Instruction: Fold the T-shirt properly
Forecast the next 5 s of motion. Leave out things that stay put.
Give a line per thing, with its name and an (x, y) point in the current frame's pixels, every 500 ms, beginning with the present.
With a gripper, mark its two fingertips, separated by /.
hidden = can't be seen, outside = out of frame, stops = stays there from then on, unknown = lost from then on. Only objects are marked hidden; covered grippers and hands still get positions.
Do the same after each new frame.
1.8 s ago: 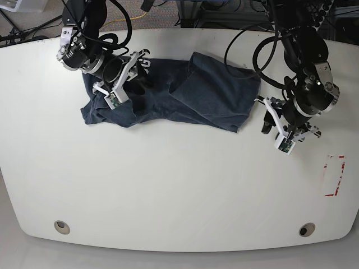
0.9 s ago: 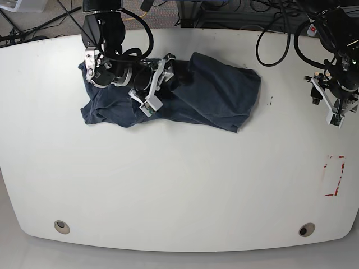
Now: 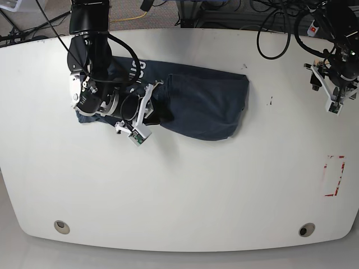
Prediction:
navy blue T-shirt: (167, 96) (165, 95) (165, 95) (164, 94) (163, 94) (163, 94) (161, 94) stops
robot's left gripper: (334, 97)/(317, 92) (310, 114)/(293, 105) (258, 141)/(241, 130) (235, 128)/(221, 116) (225, 110)/(215, 100) (229, 128)/(219, 116) (220, 127)/(210, 117) (220, 125)/(210, 116) (225, 138)/(214, 128) (230, 117)/(220, 106) (238, 98)/(229, 88)
robot's right gripper: (170, 121)/(169, 121) (157, 105)/(139, 121) (183, 110)/(170, 124) (185, 117)/(178, 122) (162, 117)/(155, 123) (166, 115)/(159, 122) (193, 93)/(186, 100) (177, 83)/(171, 90) (173, 86)/(166, 94) (190, 110)/(182, 117) (176, 113)/(169, 120)

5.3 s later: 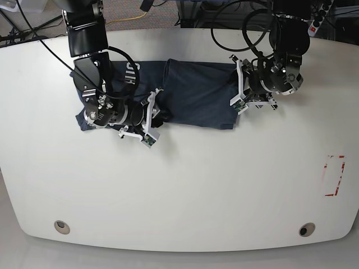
navy blue T-shirt: (159, 95) (160, 94) (160, 94) (161, 94) (163, 94) (170, 93) (176, 95) stops
robot's left gripper: (239, 98)/(230, 87) (243, 110)/(233, 99) (258, 124)/(245, 118) (247, 118)/(234, 112) (247, 113)/(235, 108) (257, 112)/(245, 106) (255, 106)/(243, 100) (249, 107)/(238, 101) stops
robot's right gripper: (168, 116)/(161, 122) (142, 136)/(132, 143) (84, 127)/(65, 127) (79, 96)/(63, 92) (107, 96)/(93, 92) (116, 106)/(109, 105) (113, 106)/(112, 106) (110, 109)/(109, 109) (108, 112)/(107, 112) (106, 102)/(106, 102) (108, 106)/(108, 106)

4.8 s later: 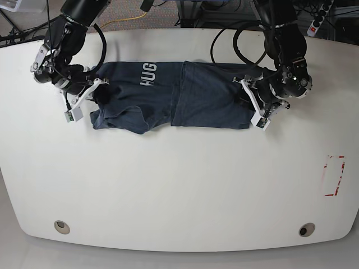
navy blue T-shirt: (172, 96) (179, 98) (190, 101) (197, 102) (202, 104) (204, 104) stops
robot's left gripper: (249, 107)/(237, 101) (245, 107)/(234, 102) (239, 109)/(228, 104) (235, 109)/(224, 104) (235, 109)/(224, 104) (234, 110)/(223, 106) (259, 121)/(247, 116) (306, 122)/(294, 119) (311, 115)/(299, 111) (311, 109)/(300, 105) (310, 104)/(299, 100)
robot's right gripper: (106, 100)/(105, 100) (127, 111)/(126, 111) (168, 106)/(168, 106) (197, 111)/(196, 112) (206, 119)/(206, 119) (226, 116)/(221, 120) (222, 113)/(210, 124) (197, 101)/(188, 111) (214, 71)/(205, 86) (222, 66)/(214, 82) (228, 66)/(221, 82)

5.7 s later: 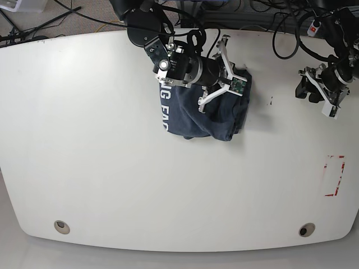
navy blue T-shirt: (205, 103) (212, 102) (213, 101) (212, 101) (211, 101) (212, 103) (213, 106) (214, 107) (215, 107) (222, 108) (224, 109)
robot's left gripper: (310, 103)/(299, 100) (310, 103)/(299, 99) (304, 103)/(293, 99) (268, 115)/(257, 105) (241, 106)/(232, 95) (259, 105)/(249, 94) (259, 113)/(250, 101) (262, 122)/(251, 111) (260, 111)/(250, 104) (275, 122)/(265, 114) (275, 133)/(264, 123)
robot's right gripper: (237, 81)/(237, 81) (256, 99)/(256, 100) (272, 108)/(260, 128) (216, 131)/(209, 139) (207, 121)/(203, 125) (220, 140)/(215, 143) (217, 157)/(212, 161) (200, 127)/(196, 131) (199, 123)/(195, 127) (165, 135)/(161, 139) (186, 134)/(181, 139)

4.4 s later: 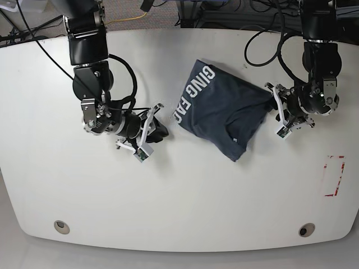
navy blue T-shirt: (222, 108) (224, 109) (224, 109) (227, 110) (218, 126) (219, 128) (217, 128) (215, 129) stops
robot's left gripper: (273, 120)/(263, 112) (274, 133)/(263, 123) (257, 117)/(246, 107) (265, 105)/(255, 96) (252, 142)/(243, 133) (270, 158)/(260, 147) (253, 116)/(244, 105) (259, 109)/(249, 99) (256, 101)/(246, 92) (253, 116)/(243, 105) (248, 139)/(237, 131)
robot's right gripper: (169, 134)/(164, 138) (185, 135)/(180, 140) (184, 126)/(179, 130) (186, 120)/(182, 124) (185, 99)/(180, 104) (181, 106)/(177, 111) (185, 129)/(180, 134) (217, 116)/(212, 120) (183, 142)/(178, 146) (190, 137)/(186, 142) (201, 116)/(197, 121)

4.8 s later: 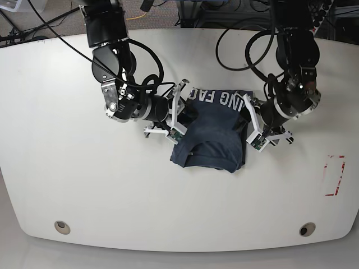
navy blue T-shirt: (213, 129) (213, 130) (215, 131) (216, 130) (216, 129) (217, 127) (217, 127) (217, 127) (219, 134) (275, 134) (329, 117)
robot's left gripper: (251, 137)/(239, 127) (245, 139)/(234, 132) (261, 143)/(250, 136) (258, 139)/(246, 132) (244, 116)/(234, 108) (246, 117)/(235, 108) (244, 145)/(223, 133) (224, 145)/(200, 142) (224, 140)/(201, 136) (268, 143)/(247, 138) (337, 127)/(319, 120)
robot's right gripper: (194, 117)/(190, 122) (198, 112)/(193, 117) (182, 113)/(178, 118) (190, 142)/(185, 147) (188, 151)/(183, 154) (175, 178)/(170, 180) (153, 170)/(148, 173) (136, 157)/(130, 160) (131, 153)/(126, 156) (131, 156)/(125, 159) (133, 144)/(127, 147)

